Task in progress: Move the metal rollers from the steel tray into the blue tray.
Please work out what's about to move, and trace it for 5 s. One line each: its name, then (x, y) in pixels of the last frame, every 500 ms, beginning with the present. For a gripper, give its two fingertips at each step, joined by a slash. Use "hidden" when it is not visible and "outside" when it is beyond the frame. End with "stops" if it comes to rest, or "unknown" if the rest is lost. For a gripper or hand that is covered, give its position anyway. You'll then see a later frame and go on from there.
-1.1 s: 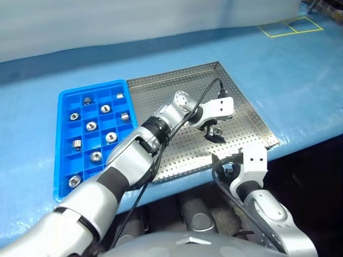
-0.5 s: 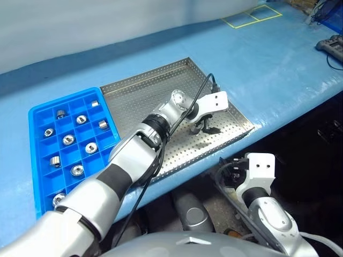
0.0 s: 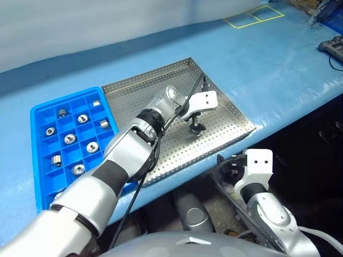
metal roller: (197, 129) (197, 126) (208, 92) (163, 72) (134, 108) (133, 130) (138, 133) (140, 135) (141, 138) (142, 141) (148, 141)
left gripper: (205, 129)/(207, 111) (198, 132)/(202, 120) (212, 98)/(210, 88) (169, 79)/(163, 68) (140, 115)/(133, 104) (137, 137)/(133, 125) (142, 140)/(138, 128) (144, 143)/(140, 131) (140, 128)/(130, 116) (135, 110)/(117, 97) (135, 118)/(114, 104)
right gripper: (218, 154)/(244, 150) (218, 154)/(244, 149) (214, 146)/(240, 141) (193, 128)/(216, 123) (180, 132)/(200, 124) (178, 136)/(198, 127) (178, 137)/(199, 129) (179, 138)/(200, 130) (182, 137)/(203, 129) (185, 135)/(205, 127) (183, 134)/(203, 125)

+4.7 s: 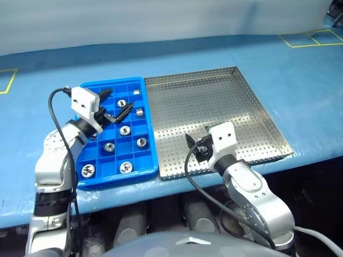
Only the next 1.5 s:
metal roller: (142, 142) (152, 140) stops
left gripper: (133, 102)/(112, 89) (136, 128)/(116, 113) (142, 134)/(124, 117) (146, 135)/(128, 118)

